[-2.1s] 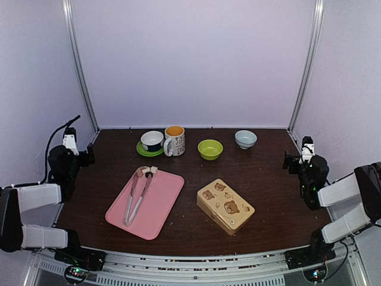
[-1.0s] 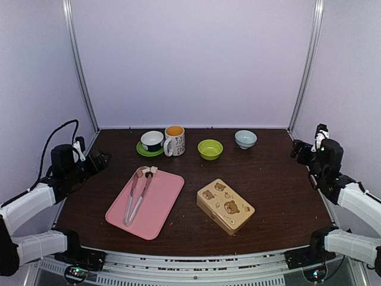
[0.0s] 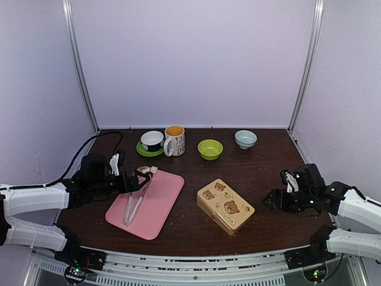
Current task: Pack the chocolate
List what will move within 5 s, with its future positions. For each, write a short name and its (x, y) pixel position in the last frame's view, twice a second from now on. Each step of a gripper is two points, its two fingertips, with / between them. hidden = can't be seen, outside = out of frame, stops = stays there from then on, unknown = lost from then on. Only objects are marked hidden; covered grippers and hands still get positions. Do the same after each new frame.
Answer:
tan tin box base: (225, 207) (223, 206) (218, 201) (204, 189) (205, 189) (204, 189) (202, 190) stops
bear-print tin lid: (226, 204) (224, 203) (218, 198) (204, 185) (204, 185) (204, 185) (201, 186) stops
robot's left gripper: (134, 182)/(149, 178) (136, 180)/(152, 177) (136, 181)/(152, 177) (141, 187)/(156, 183) (163, 188)/(178, 186) (176, 193)/(190, 189) (181, 190)/(194, 187) (184, 191)/(196, 188) (185, 191)/(195, 188) (185, 189)/(194, 186) (181, 193)/(192, 190)
robot's right gripper: (262, 202)/(277, 205) (256, 225)/(258, 226) (235, 223)/(235, 223) (202, 205)/(205, 205) (216, 186)/(227, 186) (211, 188)/(225, 189) (207, 201)/(219, 202) (208, 194)/(218, 195) (209, 192)/(218, 193) (212, 194)/(223, 195) (209, 195)/(219, 196)

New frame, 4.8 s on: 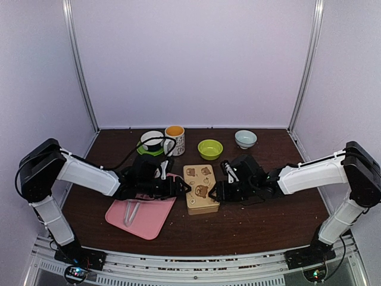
bear-print tin lid: (201, 187) (200, 186) (200, 184) (201, 182) (197, 179) (184, 174) (181, 184) (170, 190) (161, 196) stops
robot's left gripper: (180, 192)/(191, 189) (186, 189)/(195, 186) (188, 187)/(192, 185) (191, 184)/(193, 183) (191, 177)/(193, 177) (183, 173)/(185, 174) (198, 192)/(201, 194) (193, 191)/(198, 195) (152, 183)/(163, 185) (145, 202)/(153, 203) (144, 205)/(152, 206)
robot's right gripper: (209, 195)/(220, 195) (207, 193)/(216, 194) (207, 194)/(215, 194) (206, 192)/(215, 193) (206, 186)/(216, 187) (213, 176)/(223, 177) (231, 175)/(241, 178) (226, 183)/(236, 185) (200, 185)/(210, 186) (189, 194)/(198, 194) (190, 194)/(199, 194)

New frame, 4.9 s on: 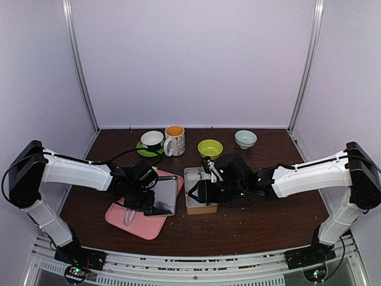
bear-print tin lid: (161, 196) (163, 194) (163, 190) (165, 179) (170, 176) (176, 172) (195, 168) (233, 173) (252, 192) (250, 198) (249, 201)
robot's left gripper: (143, 206)/(152, 206) (147, 204)/(150, 204) (147, 201)/(148, 201) (146, 185)/(147, 185) (149, 183)/(150, 183) (154, 180)/(155, 180) (153, 180)/(163, 181) (134, 175)/(150, 176) (121, 189)/(143, 192) (119, 191)/(141, 194) (116, 194)/(137, 197)
robot's right gripper: (189, 194)/(199, 194) (191, 194)/(200, 194) (192, 191)/(201, 191) (187, 178)/(197, 179) (185, 175)/(194, 176) (189, 174)/(194, 175) (207, 167)/(208, 167) (253, 166)/(254, 166) (266, 190)/(266, 190) (260, 186)/(267, 187) (265, 167)/(273, 167)

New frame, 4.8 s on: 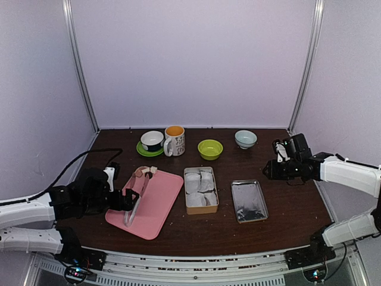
metal tongs with white handle: (136, 198) (136, 198) (136, 198) (136, 198) (136, 198) (135, 196) (134, 192) (133, 189) (136, 191) (138, 189) (139, 186)
robot's left gripper: (117, 192)/(138, 195) (115, 194)/(135, 196) (117, 205)/(137, 207) (121, 204)/(141, 208) (122, 206)/(140, 209) (128, 206)/(140, 207) (128, 200)/(137, 201) (125, 195)/(135, 196) (130, 195)/(140, 197) (133, 192)/(142, 194) (133, 190)/(141, 192)
robot's right gripper: (264, 171)/(271, 172) (268, 165)/(285, 165) (279, 156)/(300, 157) (286, 156)/(306, 159) stops

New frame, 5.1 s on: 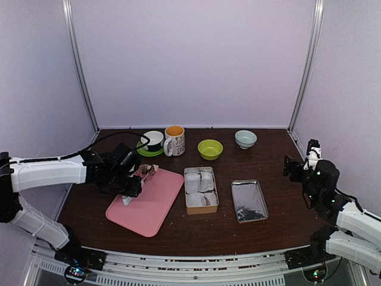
metal tongs with white handle: (138, 185) (151, 182) (177, 182) (186, 185) (186, 181) (182, 171) (143, 176) (140, 177) (142, 176) (143, 176) (146, 171)
dark chocolate piece: (150, 172) (170, 170) (198, 172) (204, 178) stops
white chocolate piece: (155, 168) (155, 168) hidden hidden hidden hidden (155, 168) (155, 168) (155, 168) (157, 168) (167, 162)
robot's left gripper: (132, 189)/(140, 190) (145, 188)/(151, 189) (170, 188)/(176, 190) (177, 189)/(184, 192) (178, 185)/(186, 188) (172, 175)/(181, 179) (134, 180)/(145, 181) (133, 180)/(144, 182) (136, 178)/(145, 180) (138, 179)/(146, 181) (139, 175)/(145, 177)

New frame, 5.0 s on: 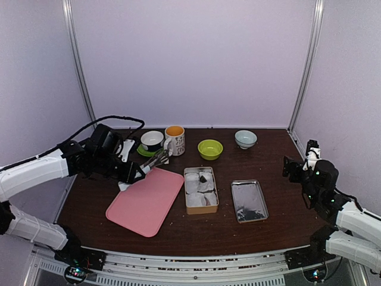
metal tongs with white handle: (145, 170) (164, 183) (171, 189) (173, 183) (173, 181) (151, 171) (135, 176) (134, 178) (135, 178) (151, 178) (174, 200)
white chocolate piece: (166, 161) (188, 175) (195, 183) (192, 179) (189, 183) stops
tan chocolate piece: hidden hidden hidden hidden hidden hidden (147, 169) (147, 170) (147, 170) (176, 168) (202, 195)
robot's left gripper: (138, 174)/(144, 176) (157, 187)/(163, 191) (164, 193)/(170, 198) (167, 183)/(173, 187) (162, 182)/(171, 189) (144, 172)/(155, 177) (126, 179)/(136, 182) (128, 181)/(137, 184) (131, 180)/(137, 183) (141, 178)/(146, 180) (170, 208)/(174, 213)

